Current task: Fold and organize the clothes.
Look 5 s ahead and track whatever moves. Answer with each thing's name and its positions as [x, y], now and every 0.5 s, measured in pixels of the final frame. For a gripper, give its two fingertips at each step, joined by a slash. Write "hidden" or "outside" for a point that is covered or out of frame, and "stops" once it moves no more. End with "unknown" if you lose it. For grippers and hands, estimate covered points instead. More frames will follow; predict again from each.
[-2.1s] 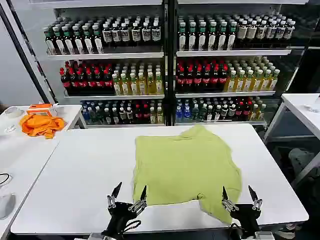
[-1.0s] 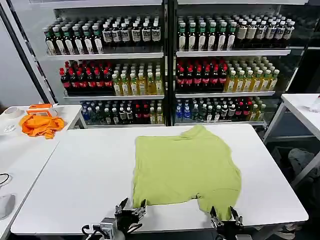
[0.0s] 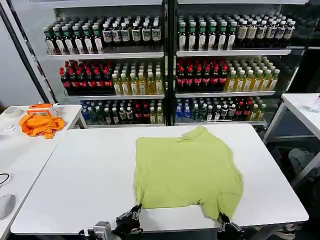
light green T-shirt: [189, 173] [189, 175] [189, 175] [189, 175] [189, 175] [190, 175] [188, 178] [186, 176] [185, 172] [184, 168] [184, 166]
robot's left gripper: [140, 206]/[142, 206] [134, 204]/[136, 204] [124, 205]/[142, 204] [132, 210]/[150, 210] [144, 213]/[144, 213] [145, 214]/[145, 215] [141, 212]/[141, 212] [136, 201]/[136, 201] [137, 196]/[137, 196] [137, 186]/[138, 186] [129, 175]/[145, 177]
robot's right gripper: [220, 210]/[220, 210] [226, 203]/[226, 203] [228, 202]/[228, 202] [228, 204]/[228, 204] [228, 205]/[228, 205] [228, 204]/[228, 204] [228, 202]/[228, 202] [225, 195]/[225, 195] [220, 181]/[220, 181] [216, 167]/[216, 167] [203, 164]/[220, 159]

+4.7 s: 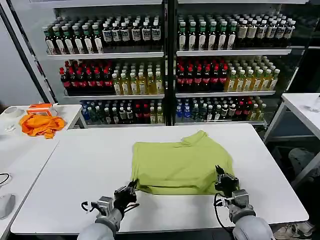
light green T-shirt: [184, 166] [183, 166] [183, 166] [183, 166] [183, 166] [184, 168] [184, 172] [182, 177] [180, 183] [178, 187] [178, 187]
robot's left gripper: [129, 180]/[146, 183] [128, 174]/[145, 176] [125, 184]/[142, 185] [127, 186]/[139, 187] [133, 188]/[134, 189] [132, 189]/[133, 189] [130, 193]/[131, 193] [117, 209]/[136, 212] [109, 210]/[129, 214] [108, 185]/[126, 187] [118, 163]/[134, 164]
robot's right gripper: [214, 164]/[214, 164] [203, 162]/[220, 157] [216, 165]/[234, 161] [224, 182]/[243, 180] [230, 188]/[230, 188] [231, 191]/[231, 191] [233, 194]/[233, 194] [223, 211]/[242, 207] [226, 204]/[246, 200] [212, 176]/[230, 173] [195, 151]/[210, 149]

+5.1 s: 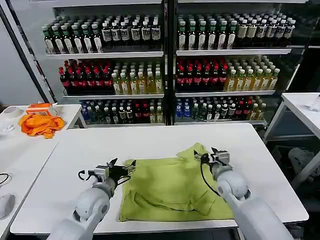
light green T-shirt: [178, 187] [178, 187] [178, 187] [177, 187] [176, 186] [176, 189] [176, 193] [175, 196] stops
robot's left gripper: [120, 160]/[136, 161] [127, 160]/[133, 161] [132, 164]/[132, 164] [132, 162]/[133, 162] [129, 157]/[130, 157] [130, 165]/[130, 165] [129, 179]/[130, 179] [121, 181]/[137, 186] [117, 186]/[135, 187] [128, 192]/[129, 192] [129, 196]/[130, 196]
robot's right gripper: [193, 148]/[207, 146] [193, 145]/[200, 144] [196, 147]/[196, 147] [198, 147]/[198, 147] [201, 141]/[201, 141] [209, 148]/[209, 148] [215, 164]/[219, 164] [207, 174]/[224, 173] [214, 182]/[233, 182] [218, 187]/[238, 187] [221, 187]/[241, 187]

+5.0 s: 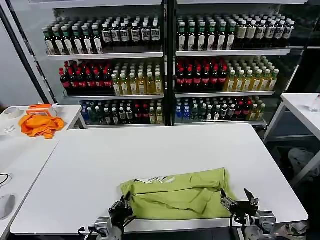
light green T-shirt: [178, 196] [153, 196] [130, 192] [138, 192] [145, 192] [153, 192] [153, 192] [153, 192] [154, 192] [155, 191] [116, 183]
robot's left gripper: [130, 196]/[130, 196] [102, 190]/[103, 190] [85, 175]/[85, 175] [128, 172]/[128, 172] [157, 179]/[169, 173] [160, 180]/[173, 177] [126, 185]/[140, 181] [127, 191]/[141, 188] [134, 187]/[138, 185] [138, 183]/[138, 182] [107, 172]/[107, 171]
robot's right gripper: [221, 187]/[241, 187] [222, 184]/[242, 184] [225, 183]/[245, 183] [225, 183]/[245, 183] [224, 182]/[243, 181] [221, 181]/[240, 180] [219, 180]/[238, 179] [221, 180]/[240, 179] [221, 182]/[240, 181] [222, 182]/[241, 181] [220, 179]/[239, 179]

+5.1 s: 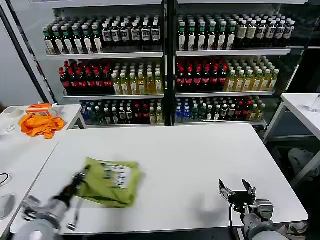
light green T-shirt: [109, 181] [57, 167] [102, 174] [135, 175] [135, 176] [135, 176] [135, 176] [138, 175] [149, 172] [165, 169] [182, 166]
robot's left gripper: [92, 168]/[93, 167] [61, 152]/[61, 152] [125, 167]/[125, 167] [158, 164]/[174, 166] [140, 155]/[157, 155] [96, 163]/[114, 160] [85, 170]/[105, 166] [84, 171]/[103, 167] [85, 171]/[104, 167] [90, 171]/[109, 167] [94, 172]/[113, 169]
robot's right gripper: [219, 179]/[238, 178] [217, 178]/[236, 178] [222, 178]/[241, 178] [221, 176]/[241, 176] [197, 171]/[214, 170] [157, 168]/[173, 168] [155, 171]/[155, 171] [155, 171]/[155, 171] [165, 164]/[165, 164] [184, 160]/[195, 158] [195, 153]/[210, 148]

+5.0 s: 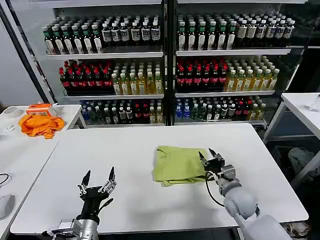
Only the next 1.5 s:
robot's left gripper: [94, 172]/[113, 169] [102, 173]/[122, 171] [106, 175]/[126, 175] [106, 177]/[126, 178]
robot's right gripper: [195, 153]/[210, 148] [209, 160]/[227, 156] [218, 167]/[238, 165] [221, 168]/[242, 165]

